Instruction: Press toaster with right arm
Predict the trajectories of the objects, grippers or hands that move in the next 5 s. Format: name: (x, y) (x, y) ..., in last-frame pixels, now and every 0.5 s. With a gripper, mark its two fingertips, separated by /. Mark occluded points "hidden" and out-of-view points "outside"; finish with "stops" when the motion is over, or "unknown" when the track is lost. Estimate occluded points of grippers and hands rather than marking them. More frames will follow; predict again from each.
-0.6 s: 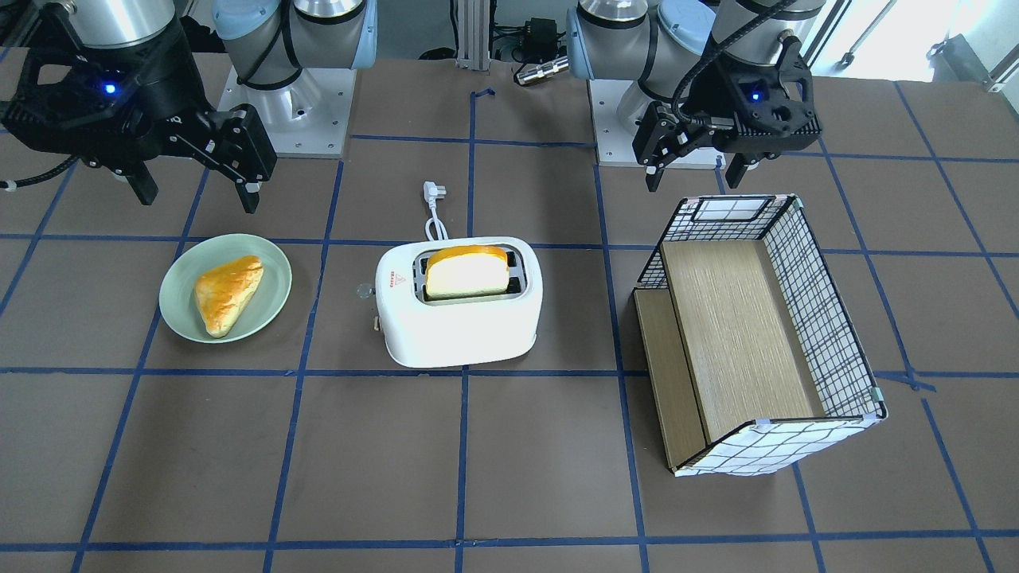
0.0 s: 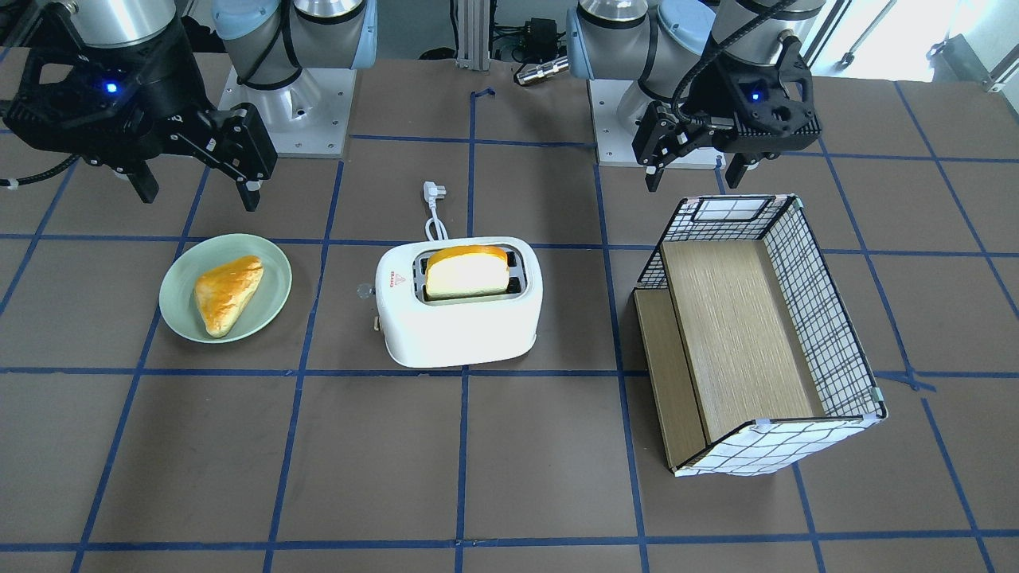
robot's right gripper: (252, 207)/(158, 198) (253, 207)/(160, 198) (253, 206)/(161, 198) (258, 208)/(175, 202) (271, 218)/(268, 218) (303, 243)/(303, 243) (337, 264)/(337, 264) (351, 290)/(350, 290) (360, 292)/(359, 292) stops

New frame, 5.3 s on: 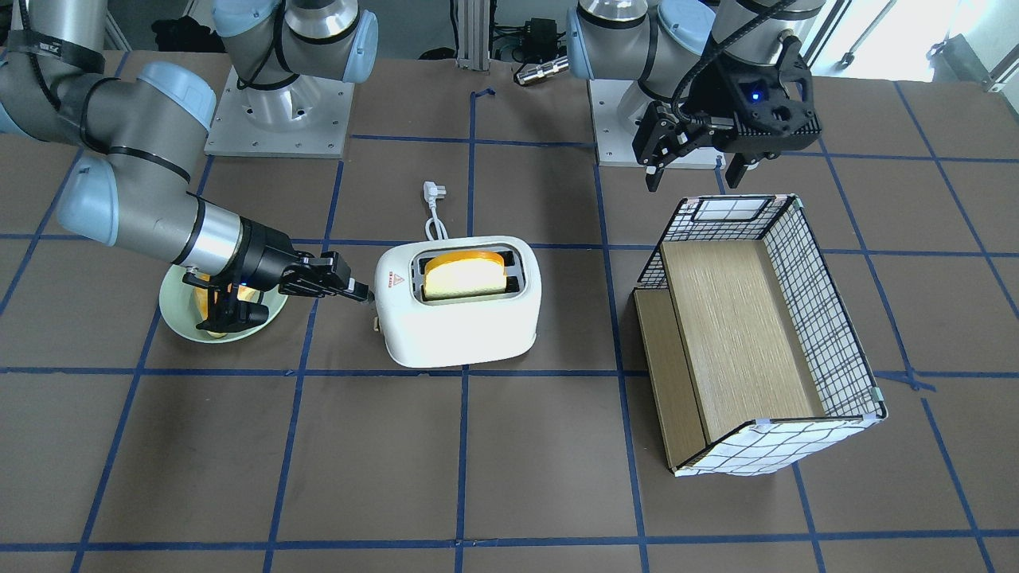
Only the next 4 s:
robot's right gripper: (365, 294)/(365, 294) (365, 301)/(365, 301) (368, 304)/(367, 304) (359, 307)/(359, 307) (337, 297)/(337, 297) (281, 248)/(281, 248) (217, 228)/(214, 227) (236, 241)/(164, 227) (246, 247)/(159, 235)

